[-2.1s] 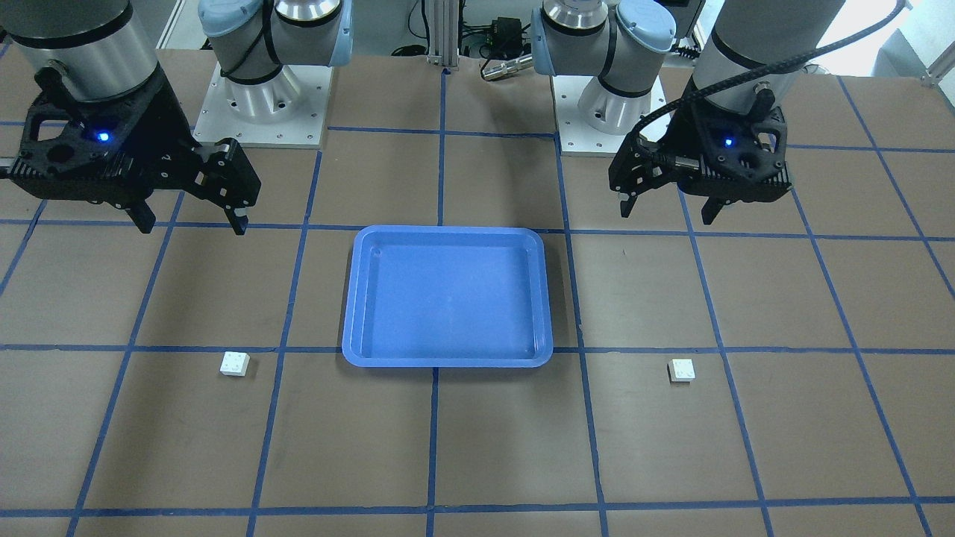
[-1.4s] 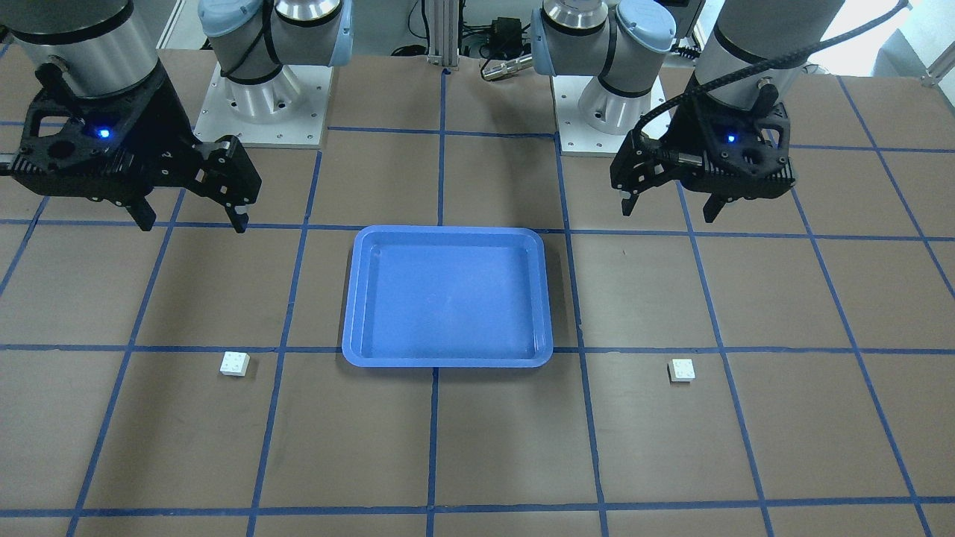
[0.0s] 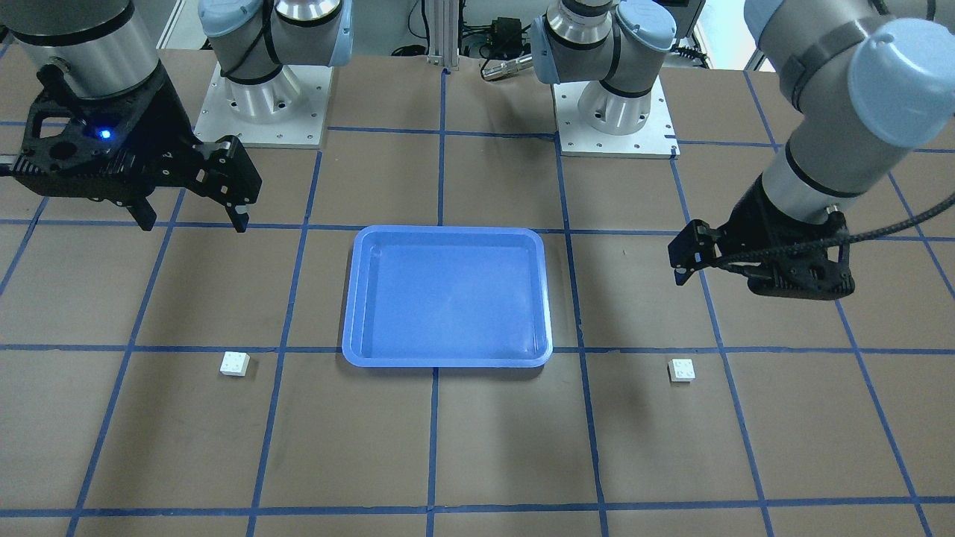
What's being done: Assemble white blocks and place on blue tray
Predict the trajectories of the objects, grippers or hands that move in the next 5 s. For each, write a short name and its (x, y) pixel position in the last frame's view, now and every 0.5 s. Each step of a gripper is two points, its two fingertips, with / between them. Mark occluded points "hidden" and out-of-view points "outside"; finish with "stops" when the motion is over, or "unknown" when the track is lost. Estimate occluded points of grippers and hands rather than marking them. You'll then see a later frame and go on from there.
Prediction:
robot's left gripper: (749, 283)/(681, 279) (742, 337)/(681, 333) (720, 357)/(665, 353) (721, 359)/(670, 358) (715, 370)/(671, 369) (703, 371)/(667, 371) (693, 371)/(674, 371) (660, 371)/(640, 369) (560, 343)/(539, 342) (478, 303)/(457, 303) (461, 291)/(442, 292)
robot's right gripper: (241, 226)/(156, 225) (226, 209)/(139, 221) (193, 182)/(111, 214) (135, 180)/(67, 228) (162, 245)/(110, 294) (187, 297)/(147, 350) (221, 323)/(185, 373) (232, 338)/(202, 387) (244, 336)/(219, 383) (248, 339)/(226, 382) (245, 353)/(235, 373)

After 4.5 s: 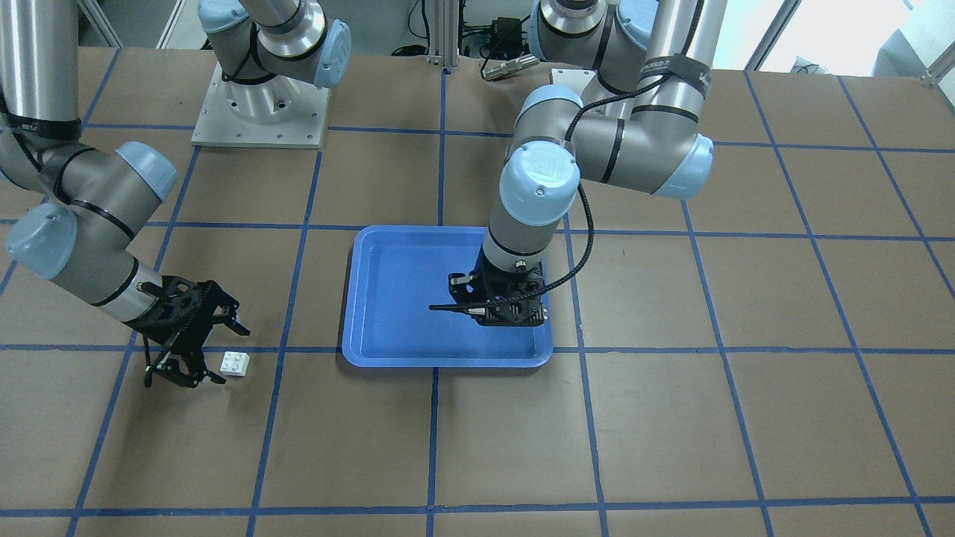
white block: (234, 362) (235, 362) (244, 357) (268, 343) (317, 327) (380, 309) (407, 302) (419, 302) (429, 301) stops
robot's left gripper: (479, 304)/(458, 304) (461, 291)/(442, 292) (456, 300)/(437, 301) (465, 298)/(430, 299) (497, 302)/(445, 302) (520, 301)/(489, 301) (501, 297)/(499, 297) (486, 297)/(485, 297) (479, 298)/(479, 298) stops
robot's right gripper: (248, 339)/(226, 382) (245, 353)/(235, 373) (245, 352)/(235, 372) (269, 338)/(259, 358) (335, 318)/(329, 338) (394, 295)/(391, 314) (414, 297)/(412, 315) (422, 294)/(420, 312) (430, 293)/(428, 311) stops

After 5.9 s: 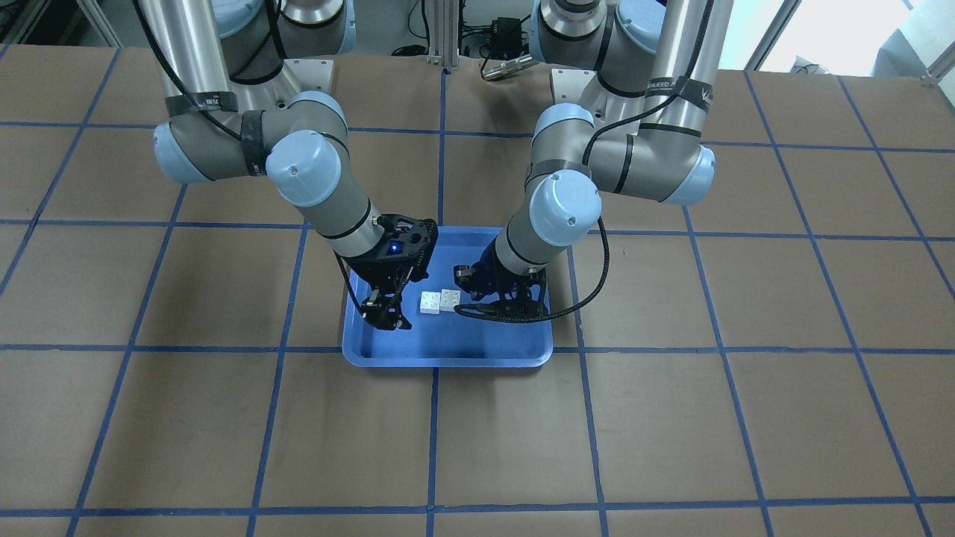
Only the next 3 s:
robot's left gripper: (475, 297)/(475, 297) (468, 303)/(468, 303) (464, 303)/(464, 303) (462, 304)/(462, 304) (486, 315)/(484, 315) (566, 294)/(557, 293) (691, 247)/(638, 243)
robot's right gripper: (421, 276)/(404, 323) (395, 266)/(363, 318) (351, 254)/(294, 304) (310, 212)/(231, 254) (253, 205)/(163, 230) (245, 177)/(157, 189) (250, 177)/(164, 185)

